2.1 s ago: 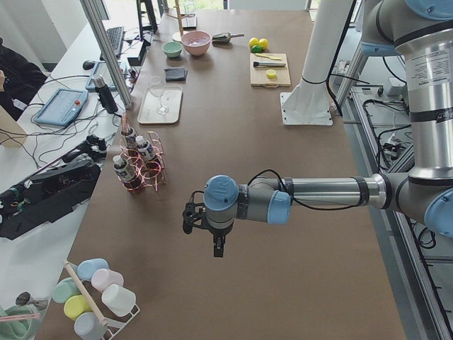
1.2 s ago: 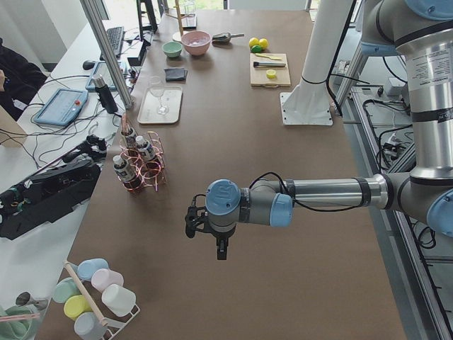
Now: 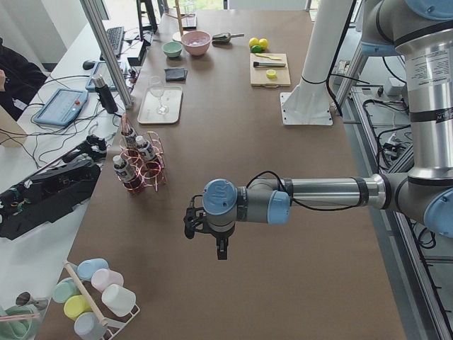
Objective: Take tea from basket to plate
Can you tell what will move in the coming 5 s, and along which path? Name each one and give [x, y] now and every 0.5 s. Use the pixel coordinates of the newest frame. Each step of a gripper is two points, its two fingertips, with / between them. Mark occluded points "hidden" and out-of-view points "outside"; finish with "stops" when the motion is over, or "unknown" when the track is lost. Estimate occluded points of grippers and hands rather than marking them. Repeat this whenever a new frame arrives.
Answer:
robot's left gripper: [222, 253]/[223, 227] [222, 254]/[223, 228] [222, 254]/[223, 228] [222, 254]/[223, 228] [222, 253]/[223, 227] [221, 253]/[222, 227] [221, 252]/[222, 226] [216, 242]/[219, 217] [187, 214]/[201, 194] [143, 160]/[169, 152] [119, 126]/[146, 125]

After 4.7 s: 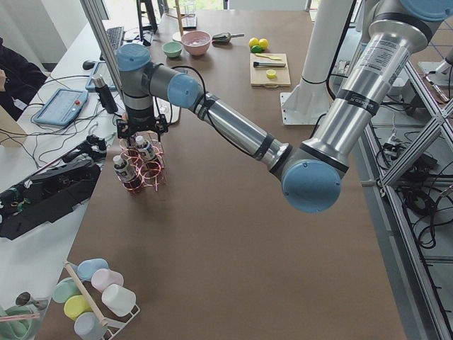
copper wire basket: [143, 160] [143, 160] [143, 160] [143, 160] [143, 160] [146, 153] [148, 147] [156, 139] [175, 131] [194, 121] [212, 110]
white-capped tea bottle: [131, 143] [131, 143] [131, 143] [131, 143] [131, 143] [133, 136] [135, 129] [143, 122] [163, 114] [183, 105] [202, 95]
white-capped tea bottle: [127, 174] [127, 174] [127, 174] [127, 174] [127, 174] [129, 167] [132, 161] [140, 154] [160, 146] [179, 136] [199, 124]
white-capped tea bottle: [148, 154] [148, 154] [148, 154] [148, 154] [148, 154] [152, 149] [155, 142] [164, 136] [183, 129] [202, 120] [220, 109]
robot's left gripper: [131, 145]/[158, 141] [116, 119]/[141, 118] [113, 115]/[138, 113] [113, 119]/[137, 118] [113, 122]/[135, 121] [120, 126]/[128, 126] [119, 115]/[126, 115] [138, 99]/[144, 100] [161, 87]/[167, 88] [190, 84]/[196, 84] [213, 73]/[218, 73]

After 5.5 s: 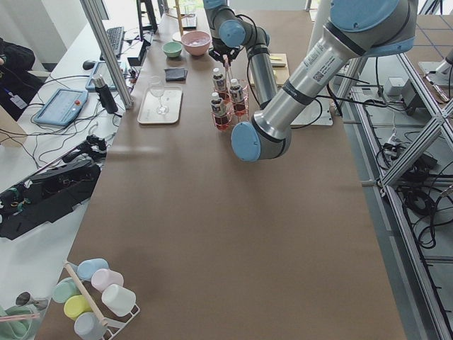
robot's right gripper: outside [225, 3]/outside [217, 13]/[219, 8] [208, 29]/[213, 24] [206, 48]/[212, 42] [210, 62]/[217, 56] [214, 69]/[220, 63] [214, 71]/[218, 66] [214, 71]/[219, 66] [218, 71]/[222, 66] [223, 71]/[226, 68]

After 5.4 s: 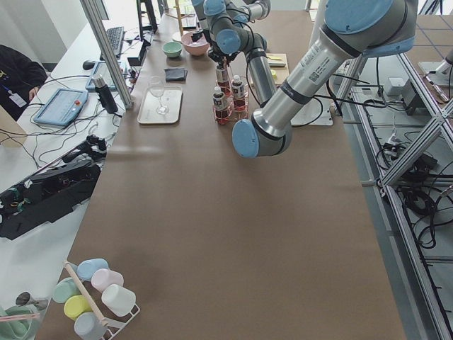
copper wire basket: [231, 96] [231, 96] [231, 96] [230, 96] [228, 94] [223, 96] [213, 102] [194, 128] [180, 141] [168, 150] [156, 158]
white-capped tea bottle: [223, 79] [209, 71] [195, 63] [183, 62] [172, 67] [166, 72] [166, 79] stops
white-capped tea bottle: [220, 106] [220, 106] [220, 106] [219, 106] [218, 106] [213, 109] [204, 117] [183, 144] [166, 157] [150, 166] [135, 175]
white-capped tea bottle: [238, 93] [238, 93] [238, 93] [237, 93] [235, 92] [230, 93] [221, 99] [202, 124] [188, 137] [176, 147] [164, 156]
robot's left gripper: [223, 67]/[228, 67] [222, 68]/[227, 68] [222, 68]/[227, 68] [222, 68]/[227, 68] [222, 66]/[227, 66] [218, 63]/[222, 62] [203, 66]/[209, 66] [186, 87]/[192, 87] [171, 108]/[177, 108] [154, 117]/[160, 117] [130, 123]/[137, 125]
robot's right gripper: [222, 66]/[224, 63] [215, 52]/[218, 49] [196, 42]/[199, 40] [179, 46]/[182, 43] [167, 52]/[169, 50] [163, 60]/[165, 57] [166, 66]/[167, 63] [166, 68]/[167, 63] [167, 62]/[168, 54] [183, 48]/[183, 40] [210, 29]/[207, 22]

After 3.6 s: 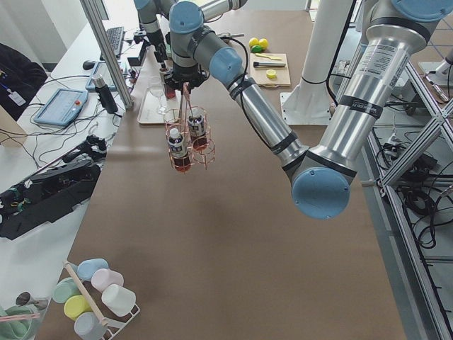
copper wire basket: [190, 134] [177, 143] [165, 152] [155, 160] [149, 168] [143, 176] [144, 173] [145, 170] [143, 173] stops
white-capped tea bottle: [178, 150] [162, 159] [146, 169] [134, 177] [129, 185] [124, 193] [125, 190] [126, 186] [123, 188] stops
white-capped tea bottle: [197, 130] [185, 140] [173, 149] [162, 158] [156, 165] [150, 171] [151, 169] [152, 167] [149, 168] stops
robot's left gripper: [182, 93]/[188, 93] [168, 112]/[174, 111] [148, 117]/[155, 118] [126, 125]/[133, 127] [116, 138]/[123, 140] [117, 143]/[124, 144] stops
robot's right gripper: [165, 68]/[167, 61] [171, 60]/[172, 52] [189, 43]/[188, 35] [216, 25]/[213, 19] [232, 12]/[229, 6] [235, 7]/[232, 0] stops

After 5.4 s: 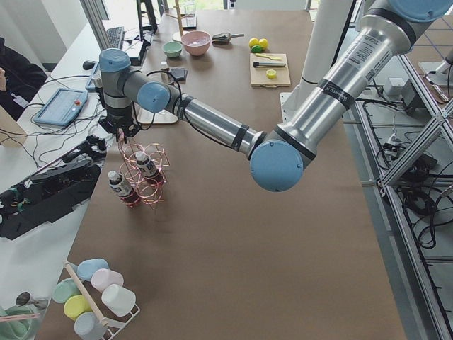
robot's left gripper: [119, 141]/[125, 142] [118, 141]/[127, 143] [111, 139]/[133, 143] [110, 133]/[137, 133] [136, 140]/[154, 125] [153, 170]/[168, 151] [174, 210]/[187, 189] [199, 246]/[205, 221] [204, 243]/[206, 217] stops

